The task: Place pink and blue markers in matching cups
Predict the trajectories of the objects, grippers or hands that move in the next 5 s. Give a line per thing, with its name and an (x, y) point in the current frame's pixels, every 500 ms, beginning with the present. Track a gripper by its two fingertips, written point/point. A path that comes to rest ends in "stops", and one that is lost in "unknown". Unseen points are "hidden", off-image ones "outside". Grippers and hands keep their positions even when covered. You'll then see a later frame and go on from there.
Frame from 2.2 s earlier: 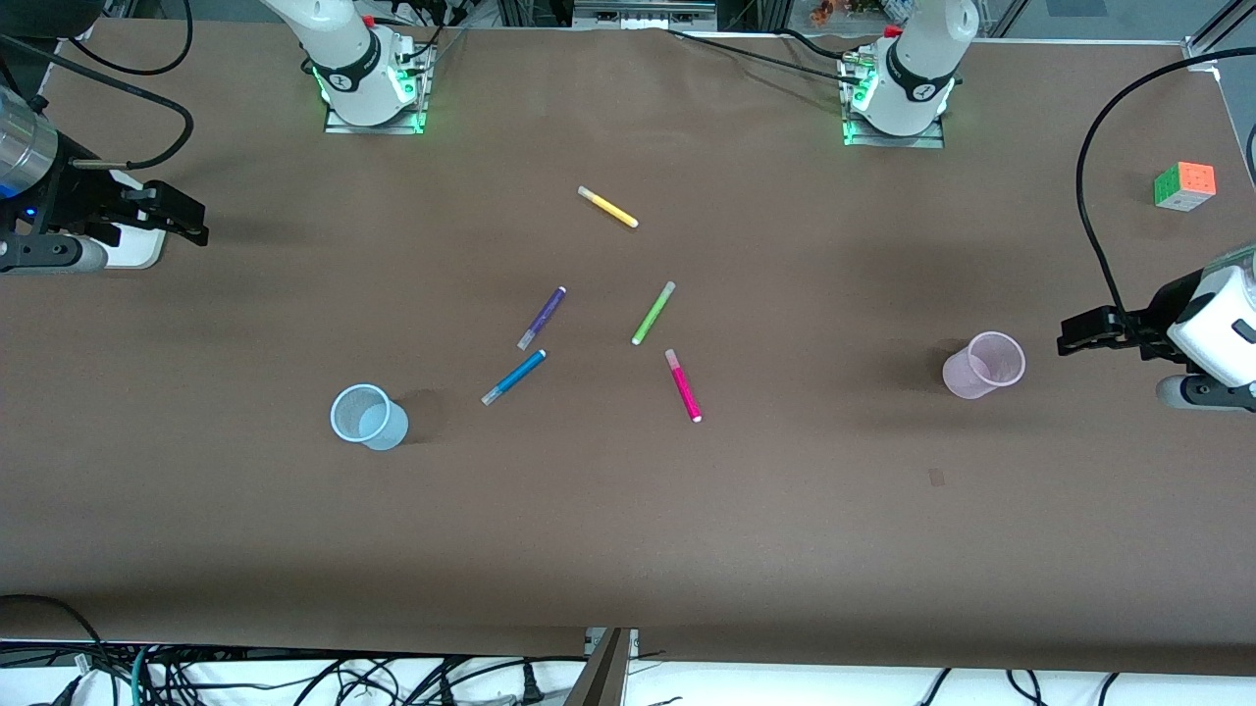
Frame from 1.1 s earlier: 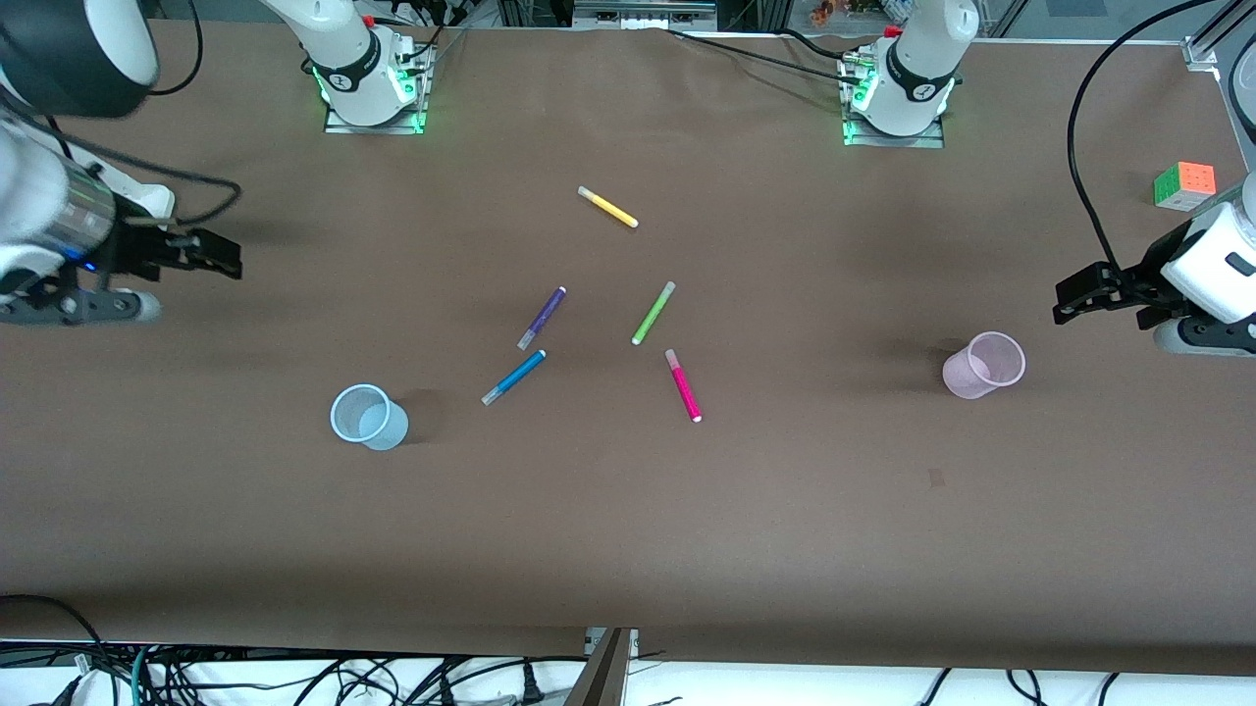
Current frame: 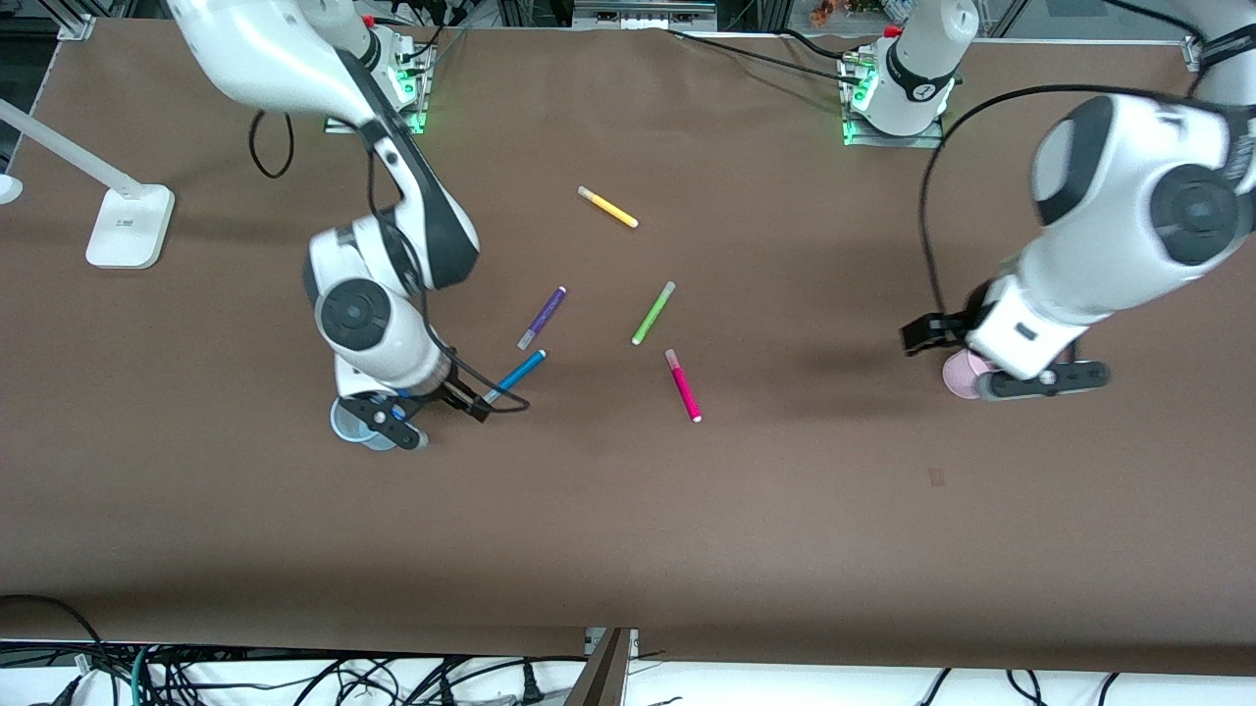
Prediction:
blue marker: (514, 377) (514, 377) (514, 377) (514, 377) (496, 377) (444, 382) (383, 390) (353, 396) hidden hidden hidden
pink marker: (683, 386) (683, 386) (683, 386) (683, 386) (683, 386) (694, 393) (735, 400) (823, 382) (913, 386) (956, 393) (991, 398)
robot's left gripper: (913, 348)/(979, 341) (785, 367)/(842, 348) (707, 373)/(755, 349) (668, 369)/(711, 345) (666, 375)/(701, 356) (675, 375)/(684, 371) (719, 400)/(728, 396) (815, 373)/(826, 369) (910, 360)/(923, 361) (956, 365)/(969, 367) (979, 365)/(992, 369)
robot's right gripper: (430, 380)/(475, 411) (463, 390)/(503, 420) (479, 379)/(518, 410) (493, 390)/(509, 403) (494, 394)/(502, 400) (428, 396)/(437, 401) (358, 418)/(370, 420) (346, 423)/(358, 420) (346, 423)/(356, 417) (338, 422)/(347, 414) (357, 434)/(366, 426)

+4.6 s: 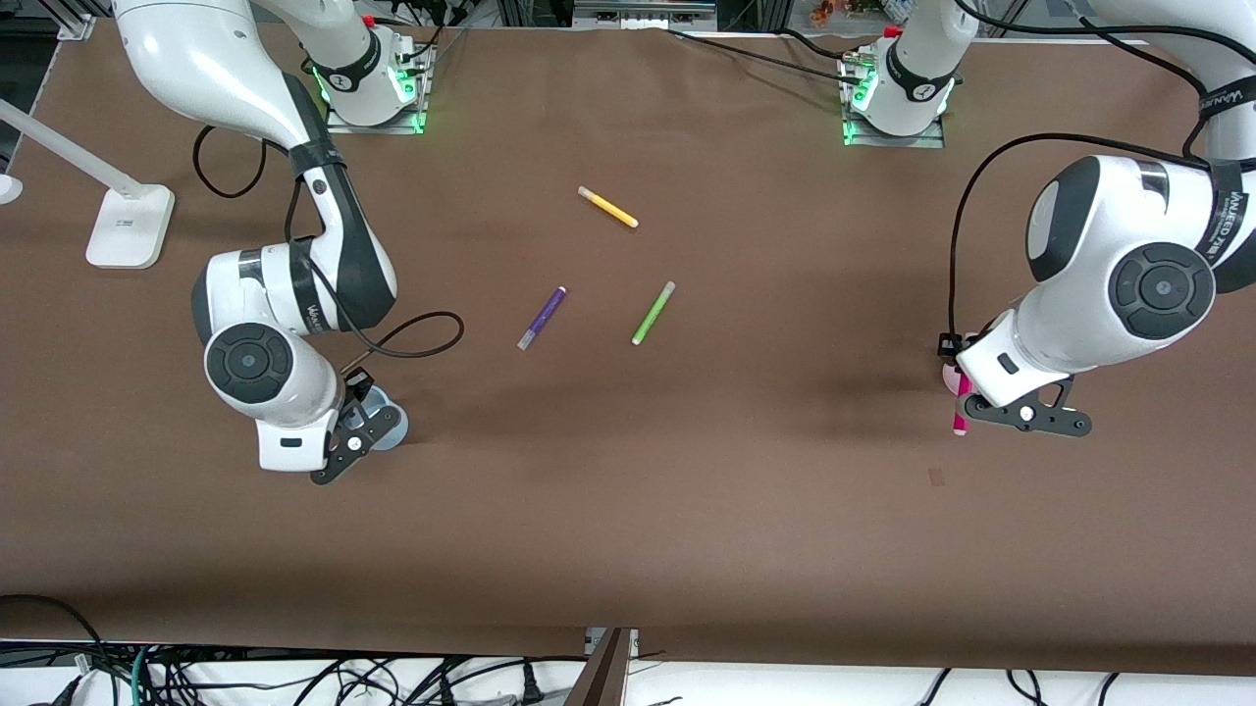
blue marker: hidden hidden (374, 449) (379, 452) (373, 435) (362, 421) stops
pink marker: (962, 394) (997, 399) (1025, 400) (1018, 381) (997, 360) (991, 359) (983, 363) stops
robot's left gripper: (959, 364)/(972, 367) (990, 366)/(1003, 370) (1034, 383)/(1045, 391) (1027, 371)/(1036, 381) (1002, 347)/(1009, 356) (987, 351)/(993, 360) (986, 352)/(994, 364) (989, 348)/(1018, 394) (1062, 334)/(1103, 385) (1029, 321)/(1093, 346) (1015, 309)/(1083, 305)
robot's right gripper: (336, 422)/(345, 414) (362, 439)/(371, 431) (390, 467)/(397, 458) (396, 470)/(402, 459) (392, 445)/(397, 434) (388, 434)/(391, 423) (384, 430)/(390, 409) (352, 450)/(377, 394) (298, 429)/(340, 390) (239, 337)/(306, 324) (120, 240)/(201, 235)

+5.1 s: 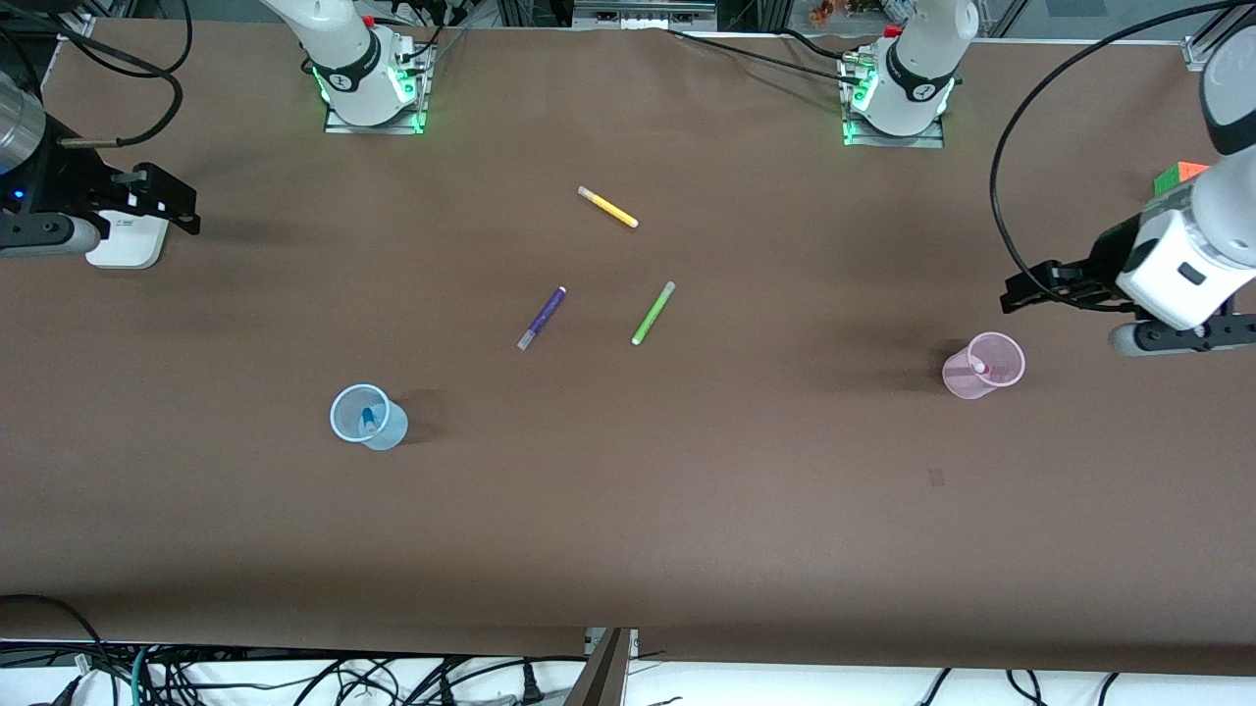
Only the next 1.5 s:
robot's left gripper: (1005, 304)/(1074, 300) (995, 294)/(1066, 289) (1001, 286)/(1079, 285) (1005, 259)/(1081, 260)

